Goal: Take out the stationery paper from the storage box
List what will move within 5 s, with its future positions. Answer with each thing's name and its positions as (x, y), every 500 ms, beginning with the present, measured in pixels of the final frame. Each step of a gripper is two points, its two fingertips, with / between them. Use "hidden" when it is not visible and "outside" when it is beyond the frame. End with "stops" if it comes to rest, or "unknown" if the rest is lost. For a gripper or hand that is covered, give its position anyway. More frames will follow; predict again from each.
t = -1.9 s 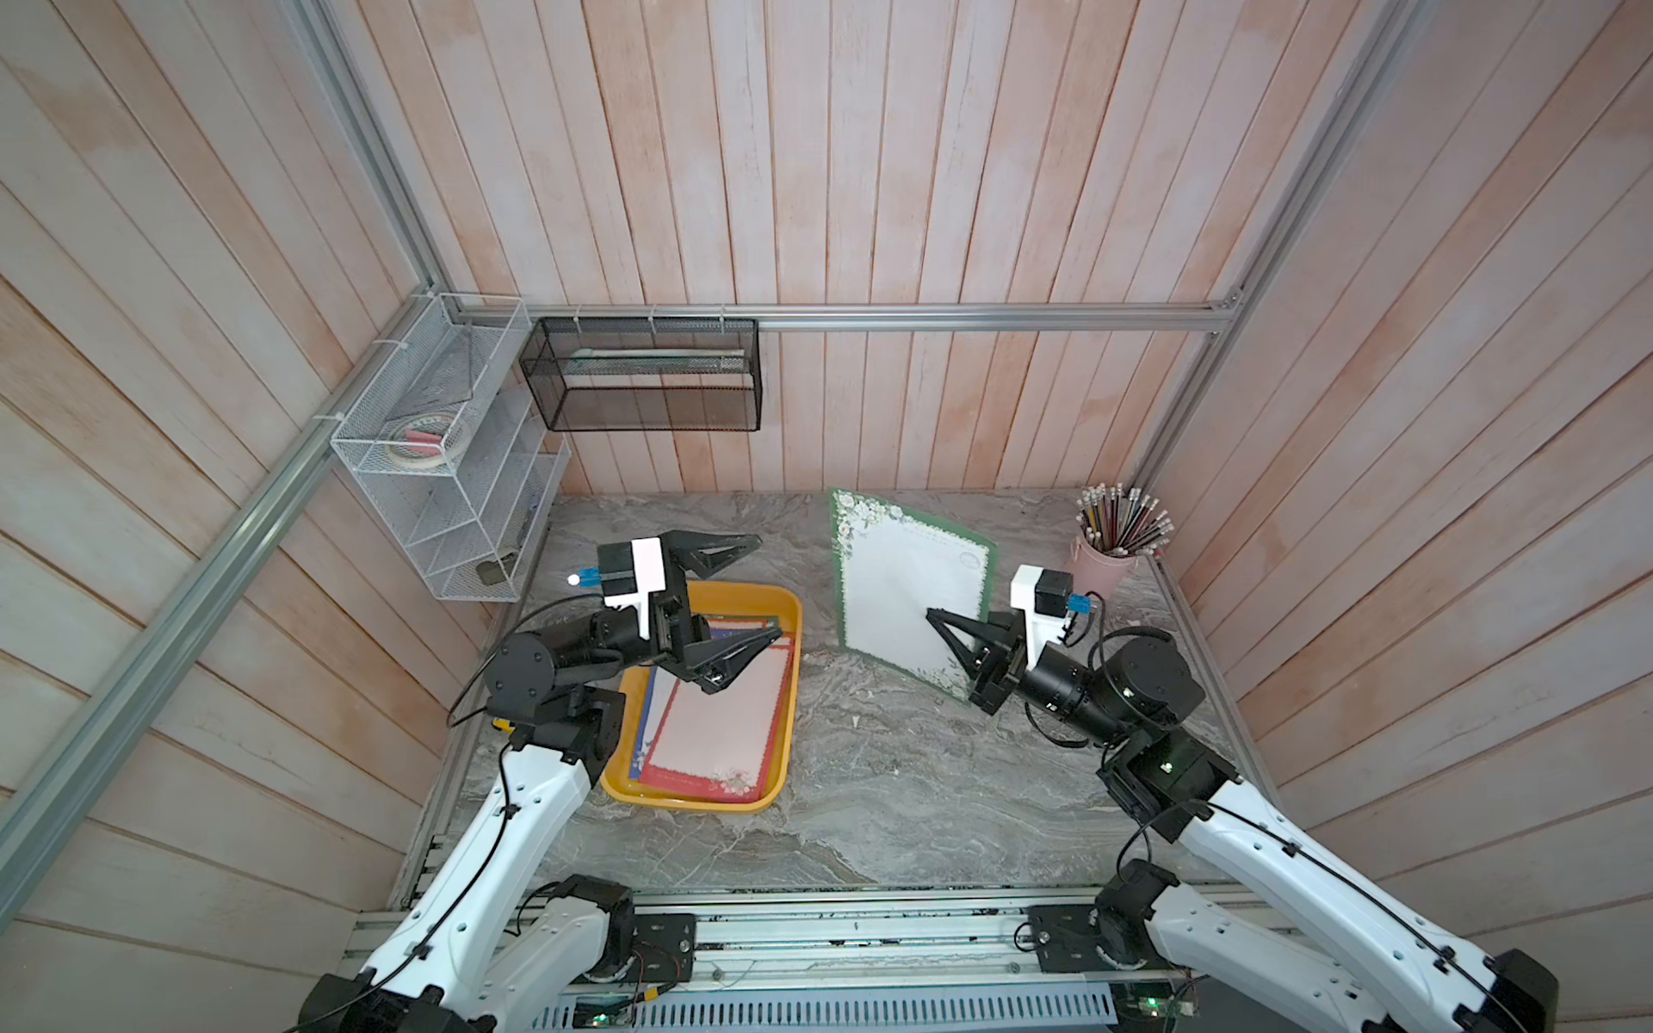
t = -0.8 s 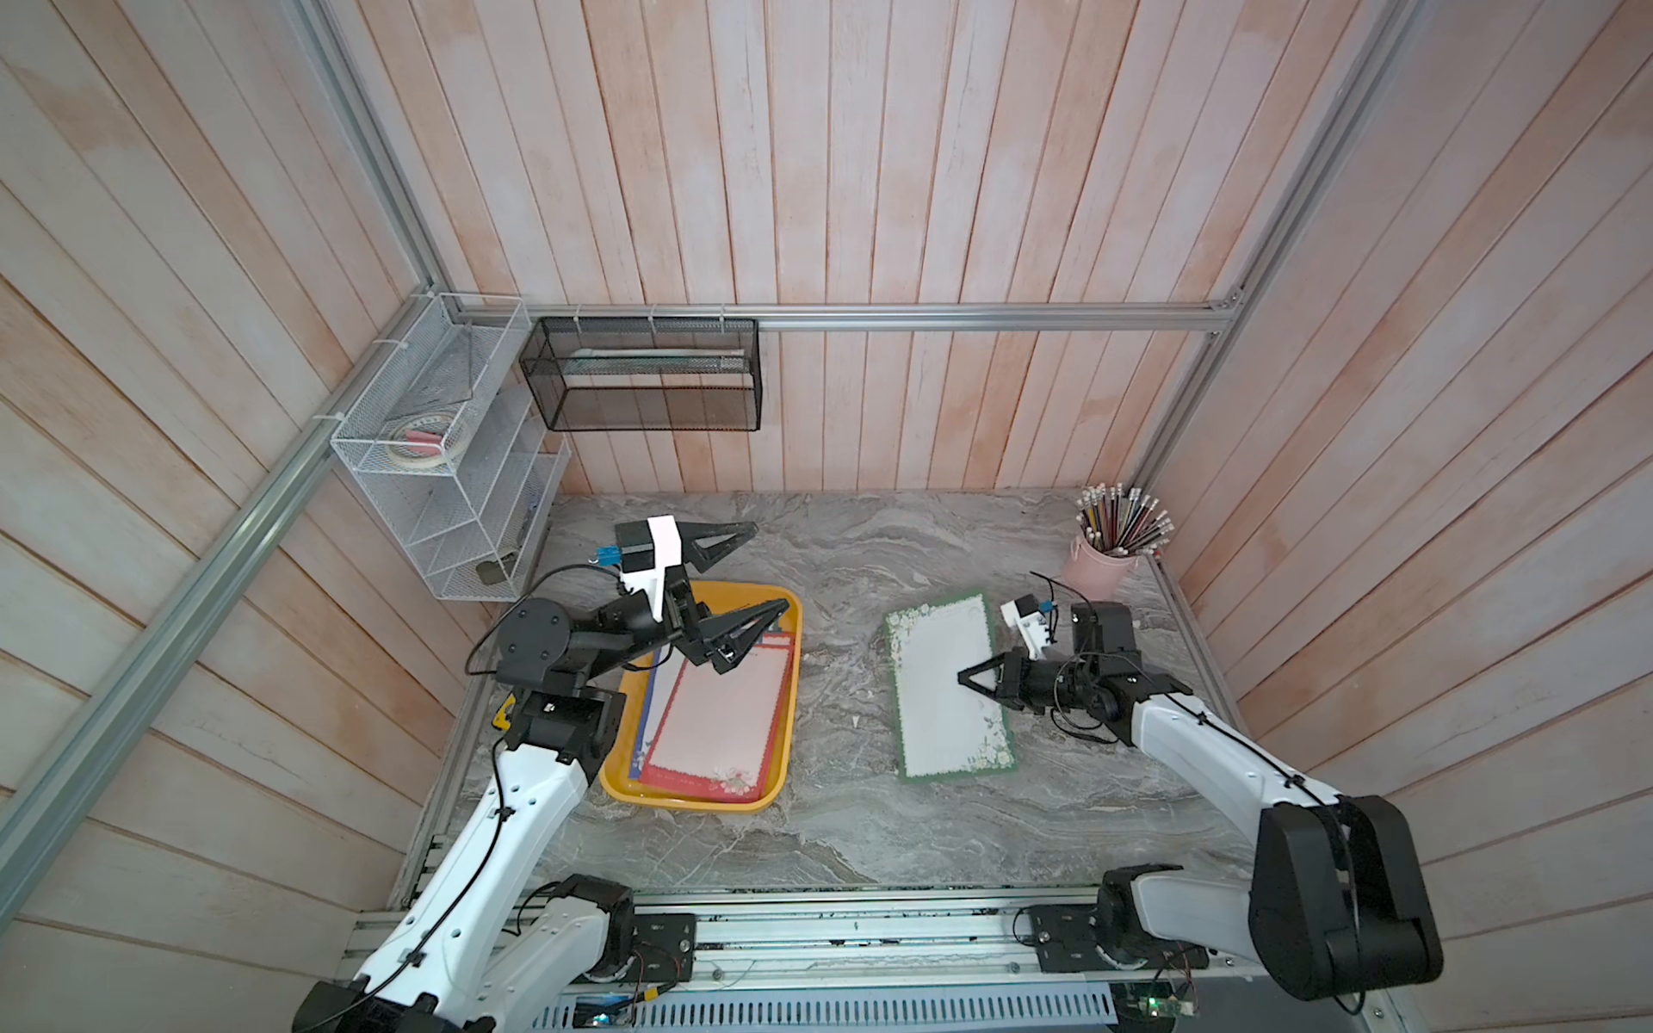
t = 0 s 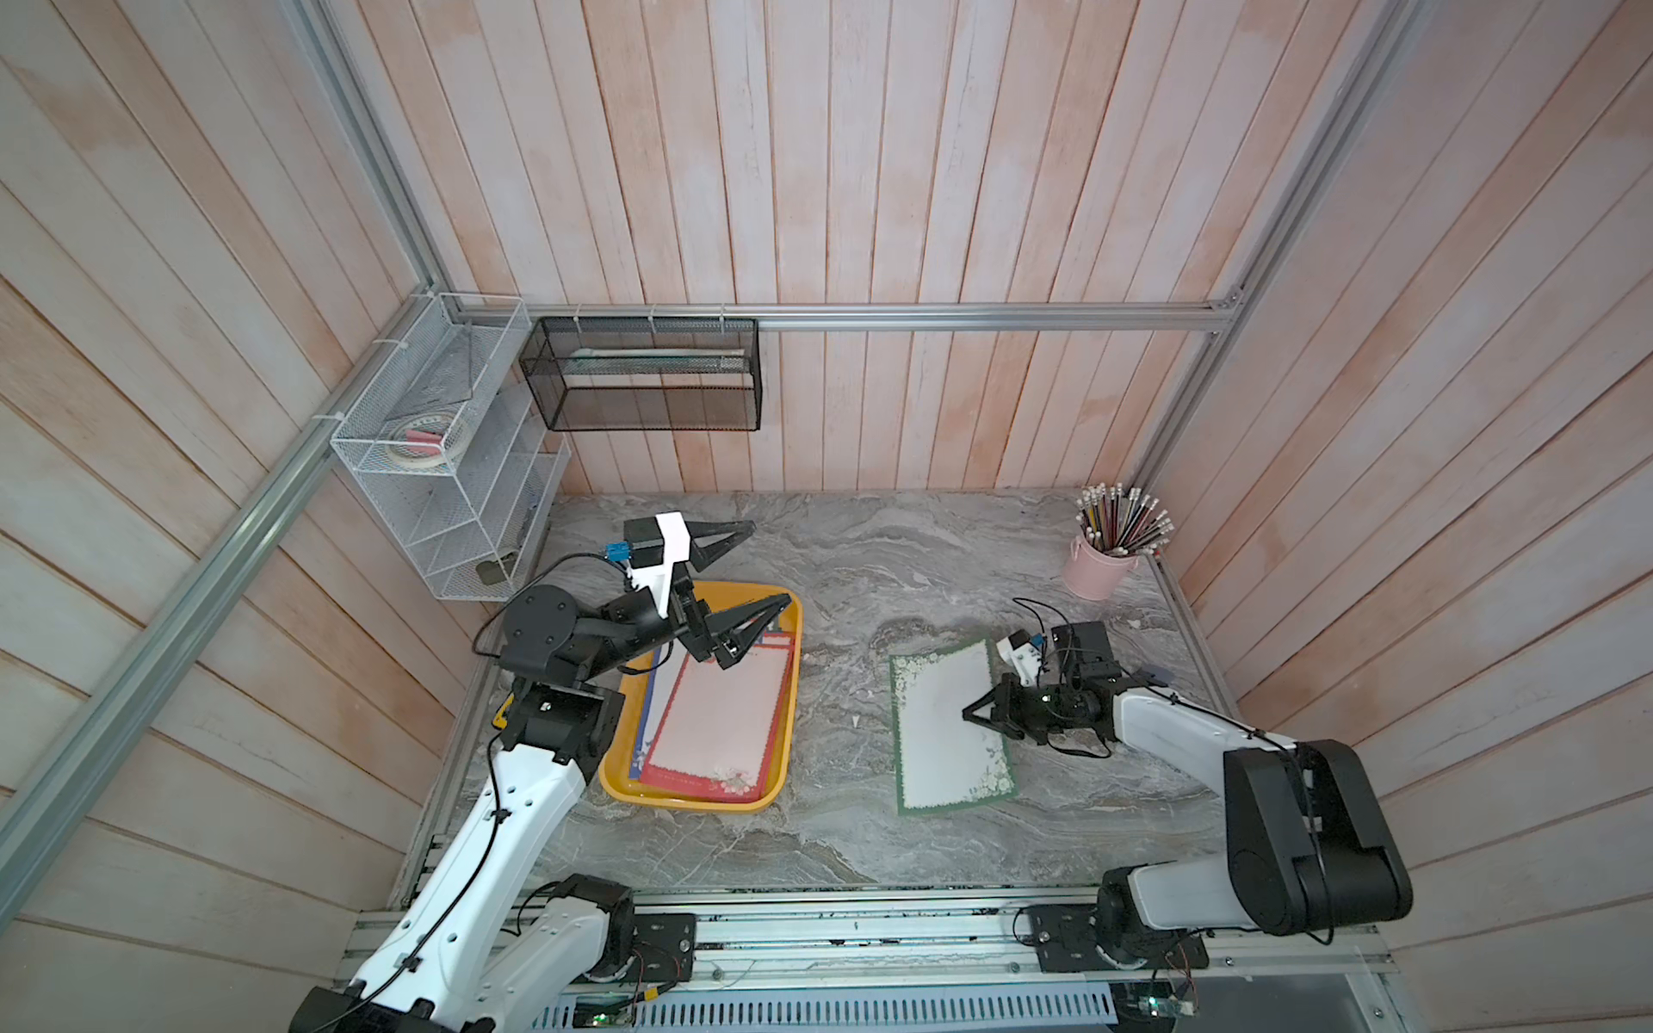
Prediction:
robot's left gripper: (754, 527)/(787, 596) (753, 526)/(787, 593) (757, 525)/(791, 587) (756, 520)/(793, 577) (749, 515)/(790, 567) (739, 506)/(785, 549) (714, 504)/(770, 527) (681, 551)/(743, 564) (676, 613)/(731, 623) (656, 638)/(710, 647) (654, 655)/(702, 661)
robot's right gripper: (966, 715)/(966, 715) (978, 722)/(979, 722) (977, 710)/(987, 714) (986, 694)/(1018, 705) (992, 667)/(1032, 680) (996, 643)/(1041, 652) (937, 633)/(977, 634) (843, 671)/(875, 670) (811, 674)/(839, 676) (799, 681)/(826, 683) (796, 684)/(823, 686)

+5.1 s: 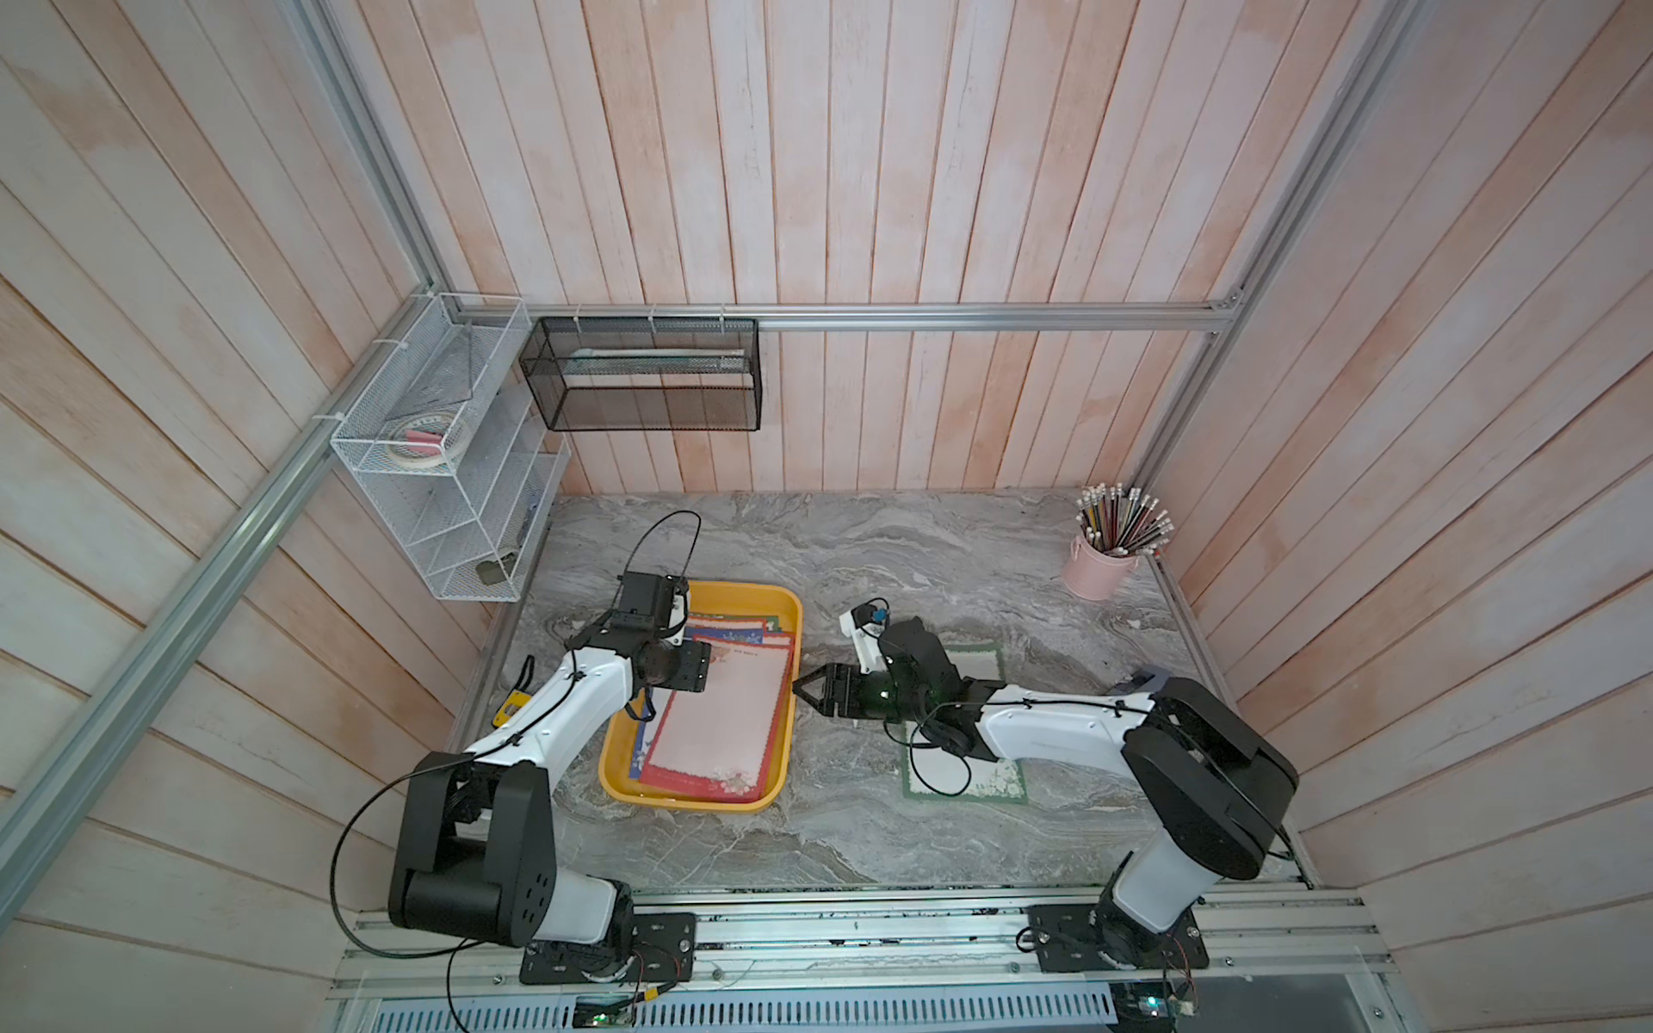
robot's left gripper: (656, 662)/(703, 668) (664, 683)/(706, 688) (667, 689)/(706, 693) (667, 692)/(705, 695) (669, 694)/(707, 696) (669, 694)/(707, 697) (669, 694)/(707, 697) (670, 694)/(707, 697) (676, 693)/(713, 695) (684, 683)/(720, 684) (697, 672)/(731, 673)
robot's right gripper: (794, 687)/(821, 690) (788, 691)/(813, 695) (786, 697)/(809, 701) (785, 705)/(801, 708) (782, 707)/(795, 710) stops

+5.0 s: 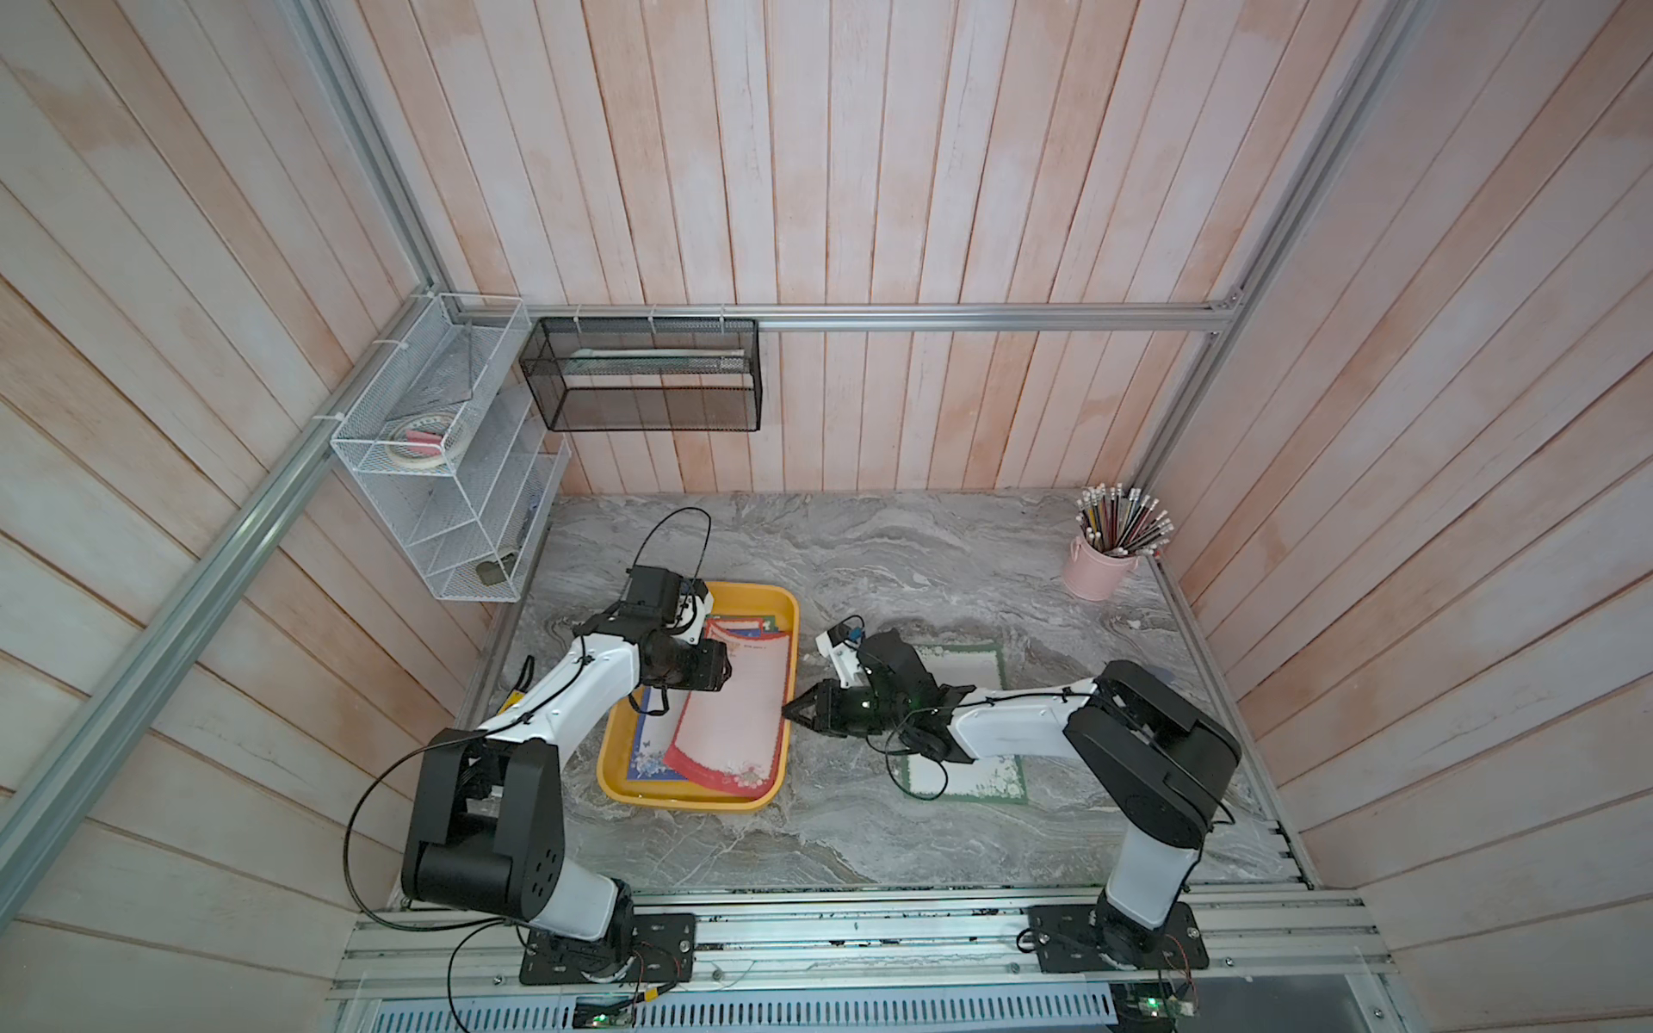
red-bordered stationery paper: (731, 710) (733, 716) (736, 718) (740, 718) (740, 718) (739, 718) (739, 718) (739, 718) (739, 715) (729, 668) (714, 590)
robot's left gripper: (697, 672)/(731, 673) (705, 682)/(738, 683) (705, 690)/(737, 690) (722, 685)/(752, 682) (722, 686)/(753, 682) (718, 698)/(751, 692) (720, 698)/(750, 692) (724, 700)/(754, 695) (732, 700)/(749, 698) (721, 664)/(722, 664) (694, 577)/(695, 577)
robot's right gripper: (784, 712)/(789, 713) (782, 711)/(787, 712) (782, 711)/(787, 712) (782, 711)/(787, 712) (782, 711)/(787, 712) (781, 711)/(787, 712) (781, 711)/(786, 712) (781, 712)/(790, 715) (781, 712)/(790, 715) (780, 702)/(806, 706) (829, 634)/(866, 630)

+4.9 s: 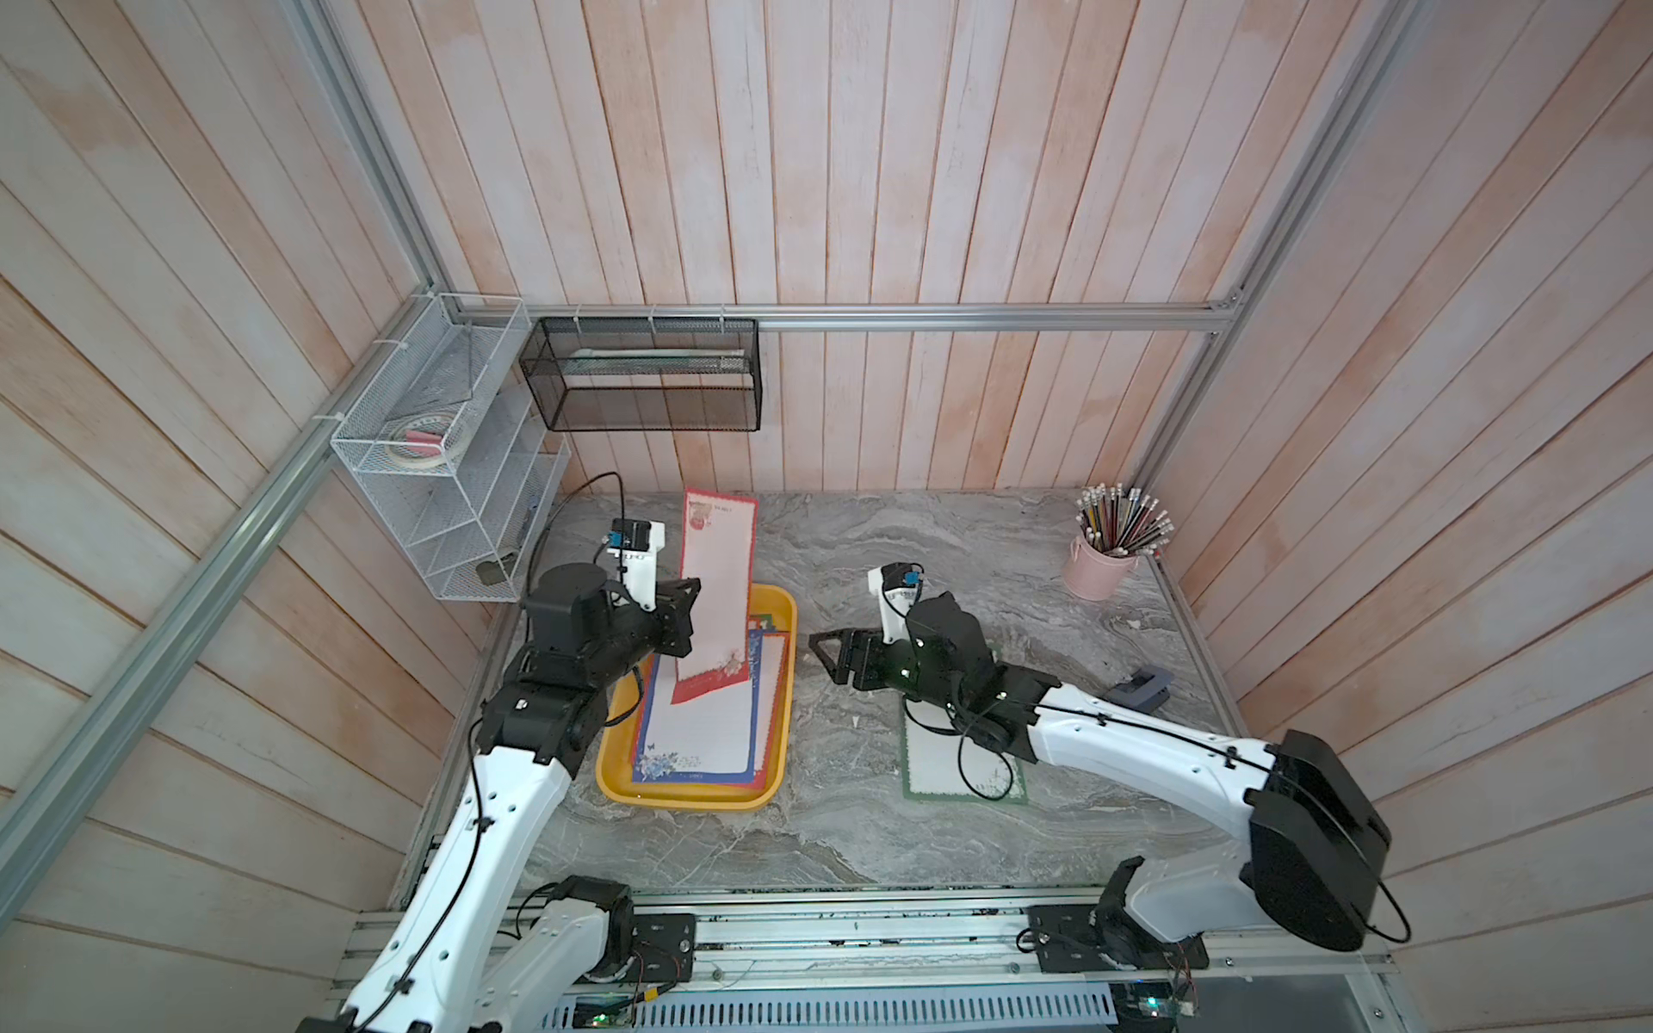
red-bordered stationery paper: (713, 594) (718, 570) (724, 568) (754, 585) (781, 615) (808, 645) (830, 671) (831, 679) (826, 679) (827, 697) (833, 723)
robot's left gripper: (698, 584)/(699, 584) (685, 570)/(686, 570) (677, 561)/(678, 562) (716, 605)/(717, 606) (759, 648)/(759, 650) (774, 660)/(774, 661) (770, 678)/(770, 679) (764, 674)/(764, 676) (762, 675)/(762, 677) (760, 686)/(760, 690) (735, 627)/(751, 729)
robot's right gripper: (814, 639)/(851, 637) (940, 638)/(979, 623) (986, 711)/(1042, 655) (937, 707)/(979, 636) (886, 698)/(906, 619) (846, 677)/(858, 615) (855, 687)/(857, 647) (834, 701)/(836, 646) (833, 716)/(838, 660) (826, 684)/(826, 684) (836, 675)/(836, 674)

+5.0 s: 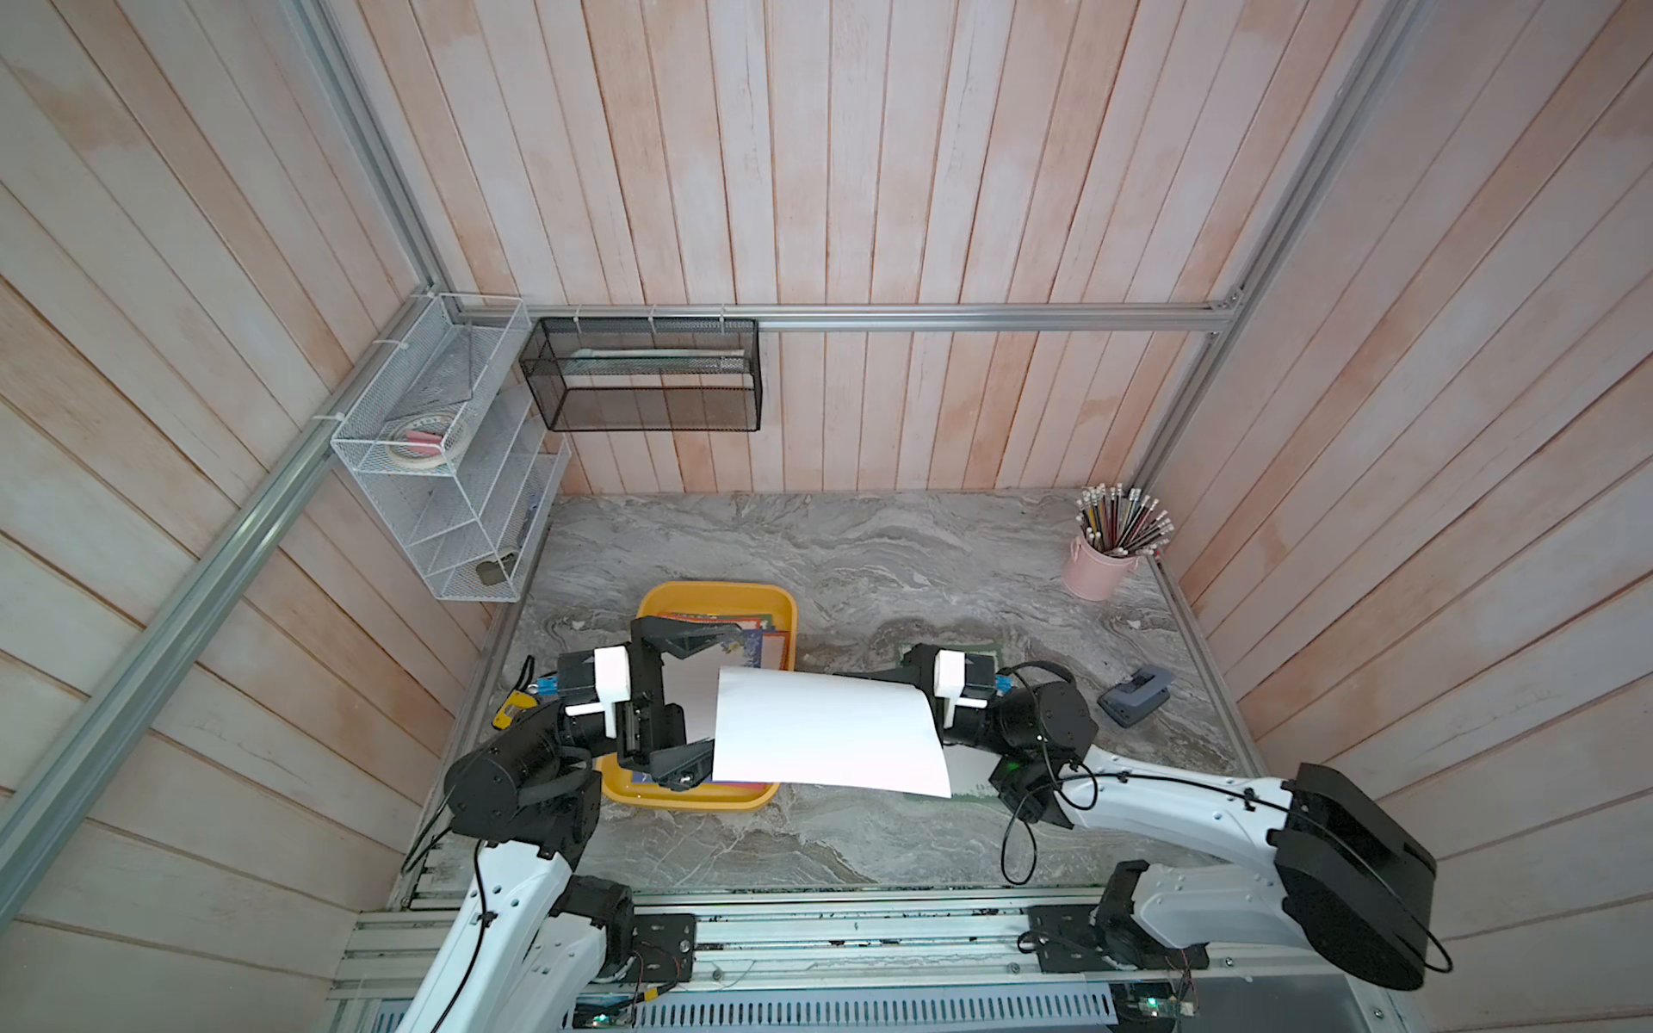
red-bordered stationery paper: (829, 731) (883, 615) (937, 702) (947, 739) (953, 739) stops
robot's left gripper: (737, 627)/(752, 729) (718, 618)/(743, 719) (715, 609)/(743, 705) (716, 607)/(743, 702) (718, 604)/(744, 697) (720, 605)/(747, 695) (720, 606)/(747, 695) (720, 606)/(748, 695) (721, 605)/(748, 693) (720, 600)/(749, 686) (686, 548)/(739, 597)
robot's right gripper: (834, 678)/(834, 678) (911, 610)/(911, 610) (951, 714)/(951, 714) (960, 747)/(960, 748) (965, 748)/(965, 749) (968, 747)/(968, 747) (971, 744)/(972, 746) (976, 741)/(982, 750) (988, 732)/(1010, 752) (1033, 683)/(1071, 708) (1044, 628)/(1078, 645)

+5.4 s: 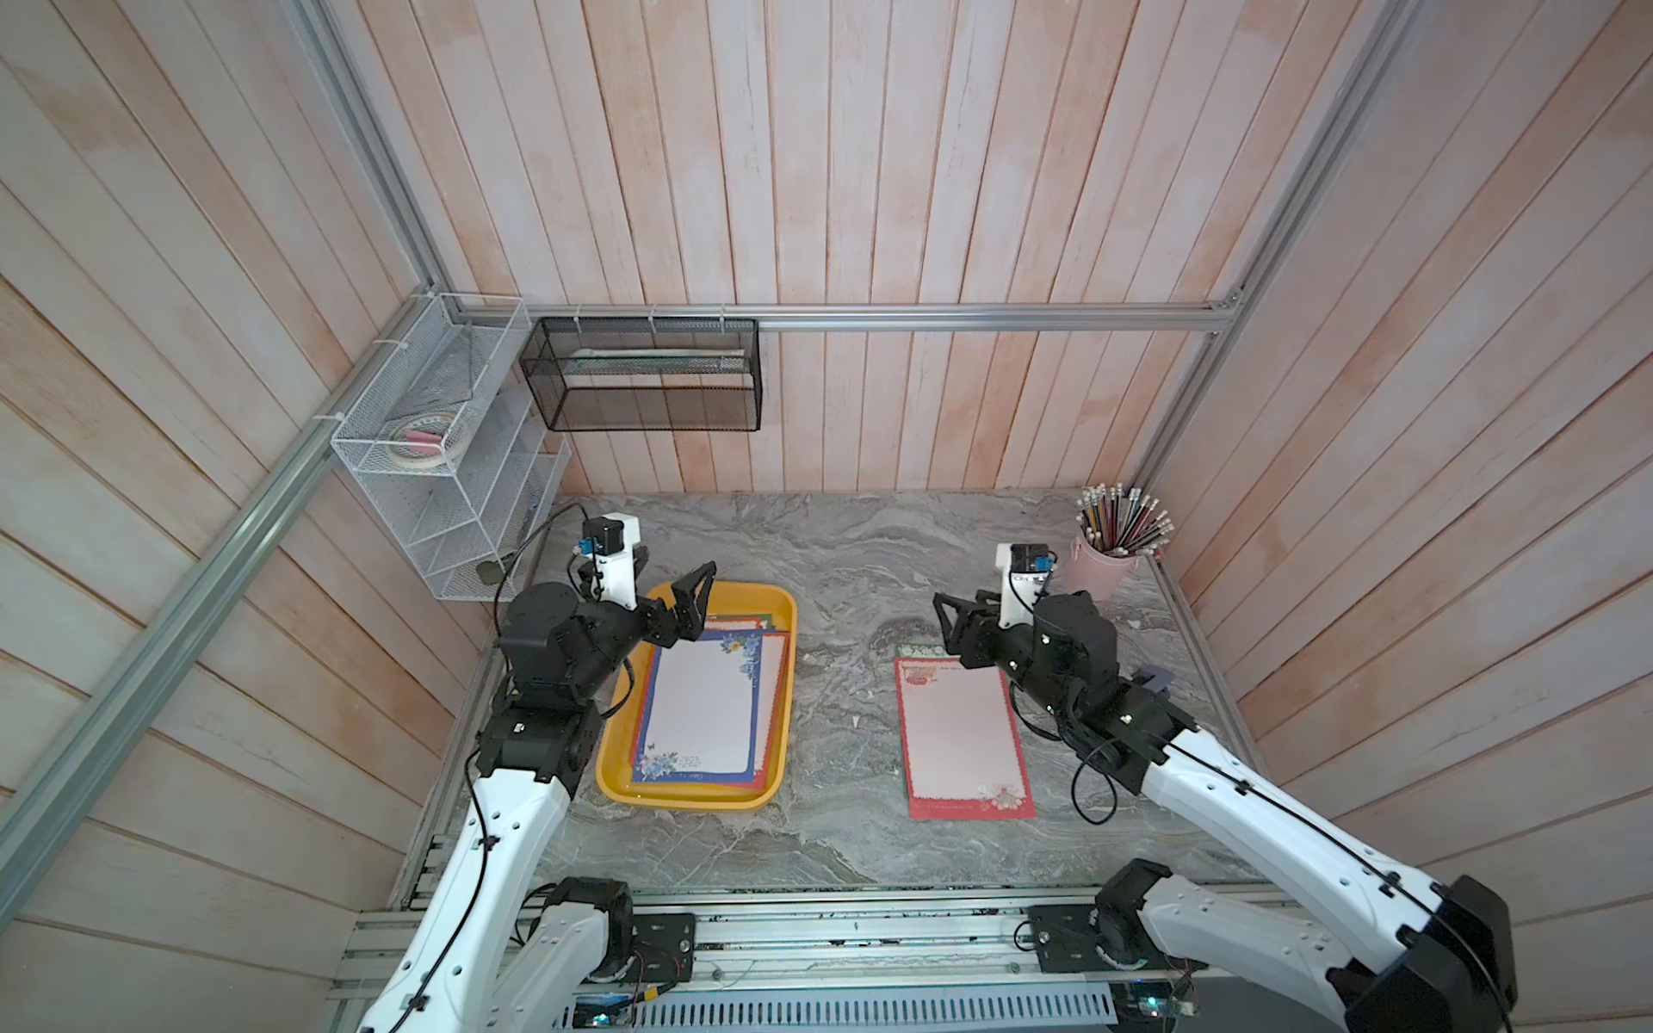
robot's left gripper: (649, 551)/(713, 566) (643, 557)/(708, 565) (653, 599)/(708, 600) (669, 629)/(716, 631) (656, 666)/(702, 663) (653, 684)/(702, 681) stops
robot's right gripper: (936, 597)/(975, 594) (853, 616)/(890, 598) (831, 634)/(863, 616) (815, 649)/(845, 634) (795, 673)/(823, 661) (790, 680)/(819, 668) stops

